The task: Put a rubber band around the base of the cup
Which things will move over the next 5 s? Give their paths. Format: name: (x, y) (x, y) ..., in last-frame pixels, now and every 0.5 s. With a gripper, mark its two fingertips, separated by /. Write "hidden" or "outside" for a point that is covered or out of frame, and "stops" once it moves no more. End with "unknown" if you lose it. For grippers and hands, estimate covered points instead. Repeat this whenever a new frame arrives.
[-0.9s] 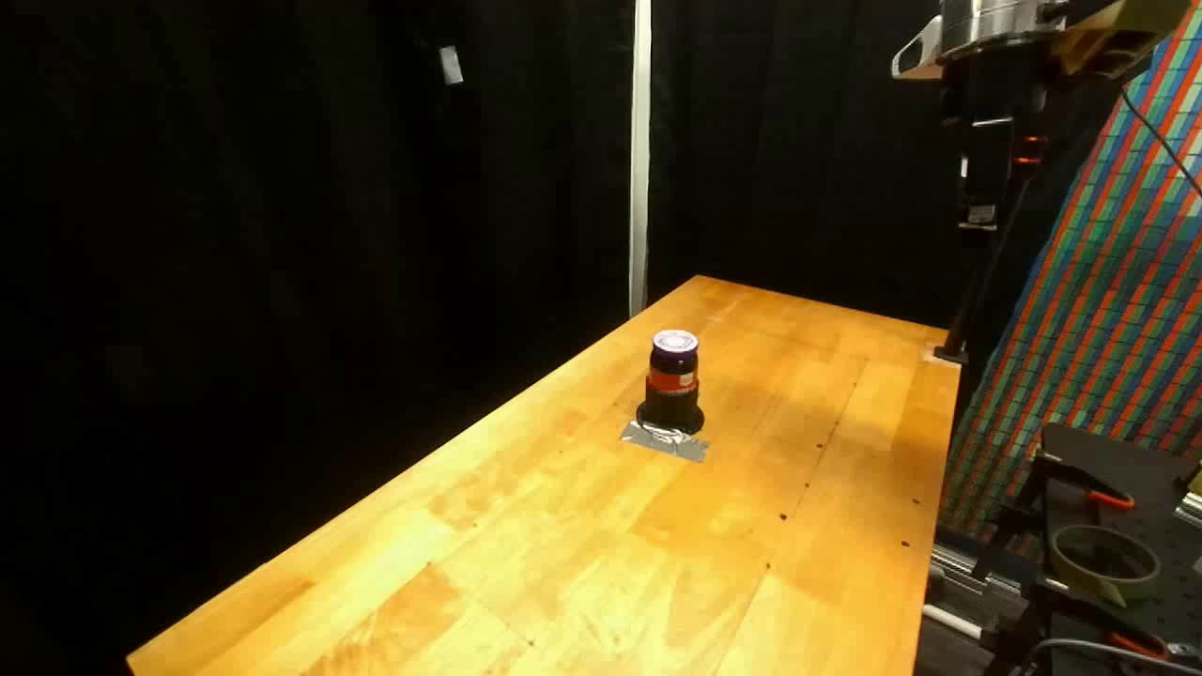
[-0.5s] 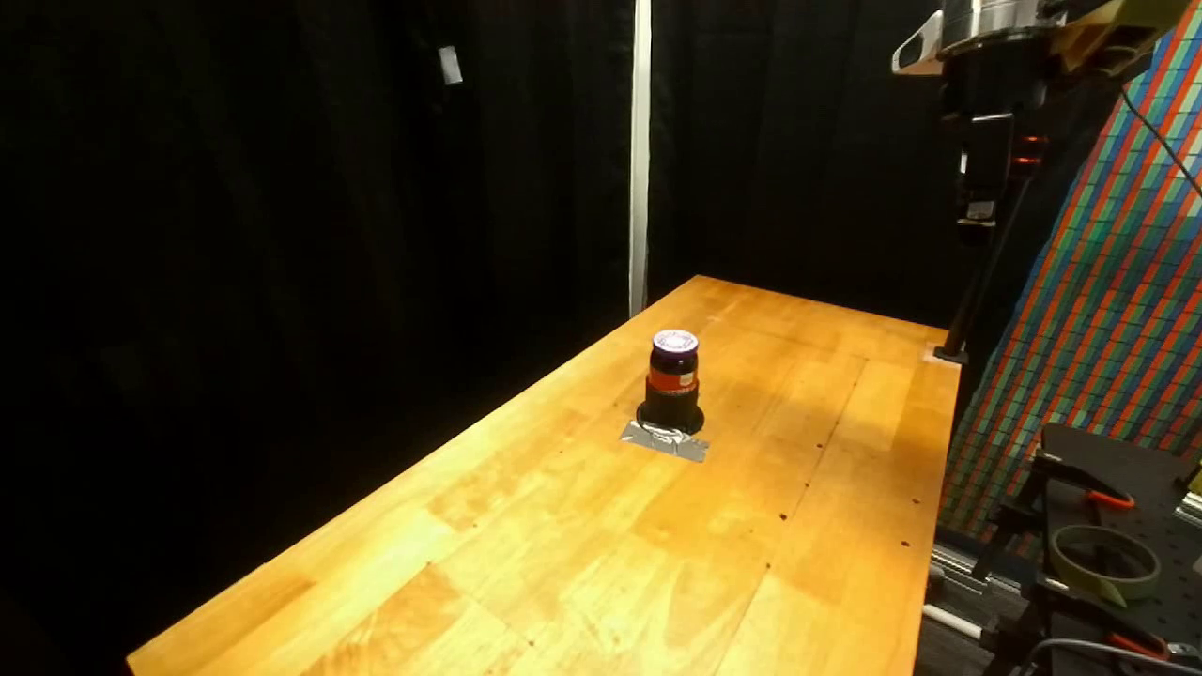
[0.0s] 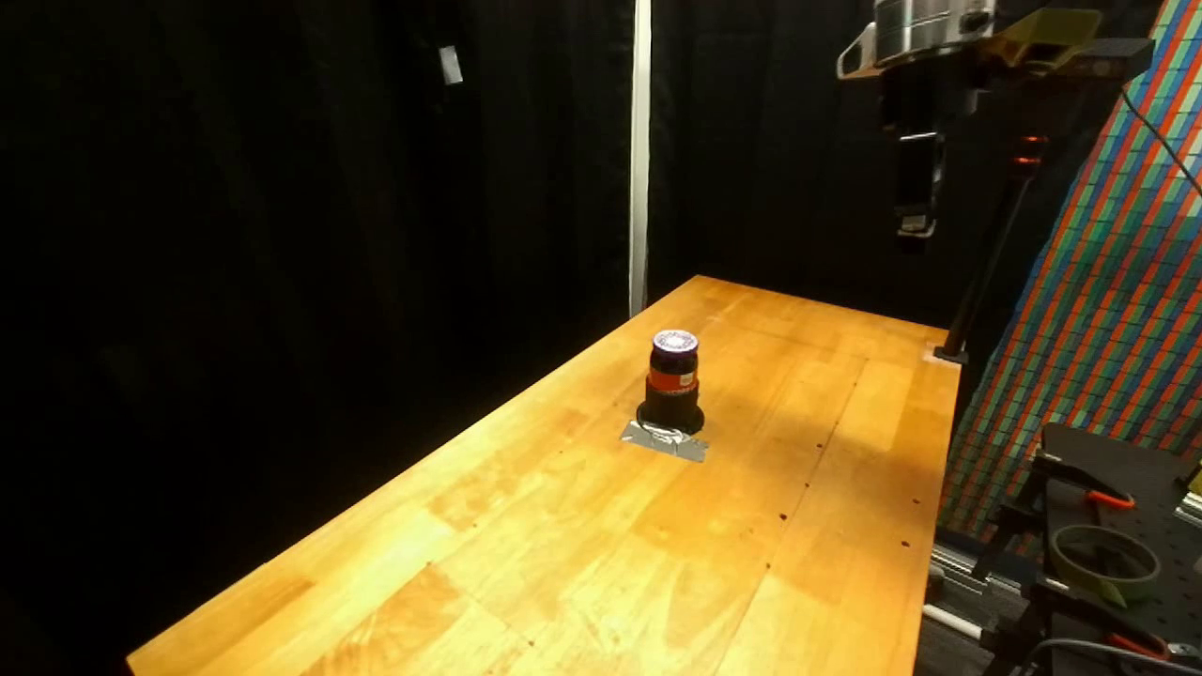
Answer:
thin rubber band: (917, 231) (757, 262) (677, 292) (661, 314) (660, 331) (665, 339) (677, 343) (684, 350) (682, 361) (680, 371) (687, 370)
gripper: (923, 239)/(917, 254) (765, 261)/(738, 281) (685, 294)/(654, 312) (674, 314)/(644, 334) (674, 336)/(645, 356) (681, 344)/(652, 365) (693, 339)/(665, 358) (715, 359)/(690, 374) (713, 370)/(688, 385) (699, 372)/(670, 390) (717, 371)/(687, 390)

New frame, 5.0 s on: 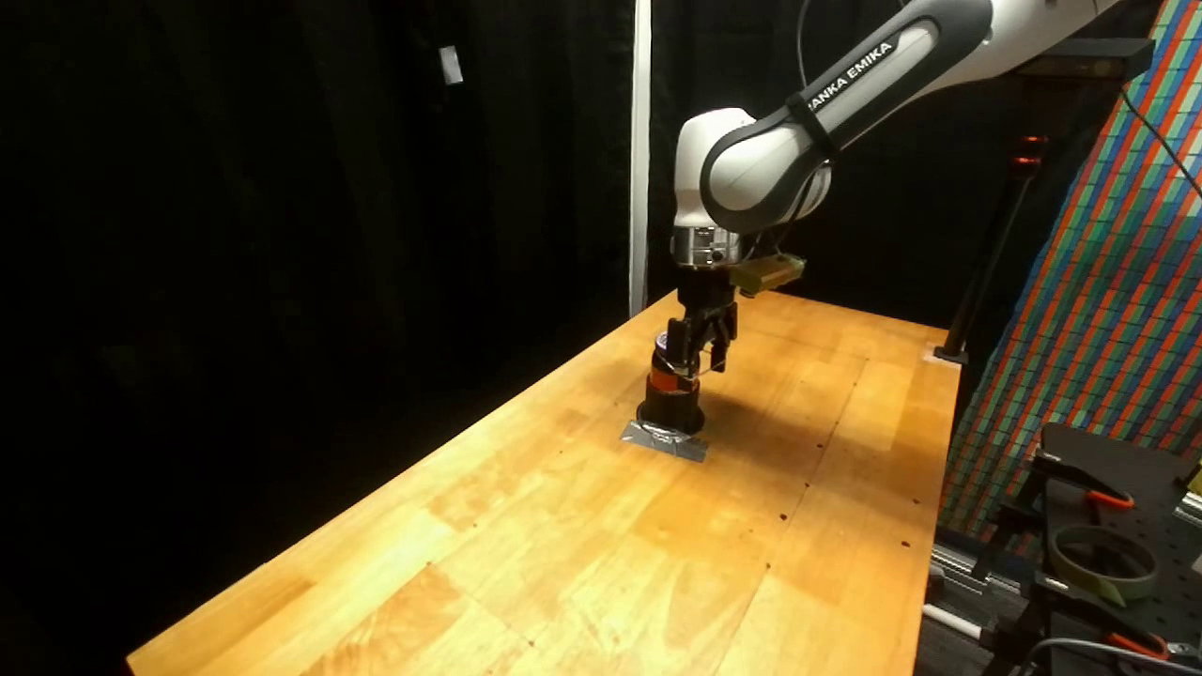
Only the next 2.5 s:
gripper: (717, 371)/(687, 390) (717, 374)/(701, 385) (722, 369)/(720, 370) (707, 352)/(703, 354) (701, 348)/(698, 349) (708, 332)/(706, 333)

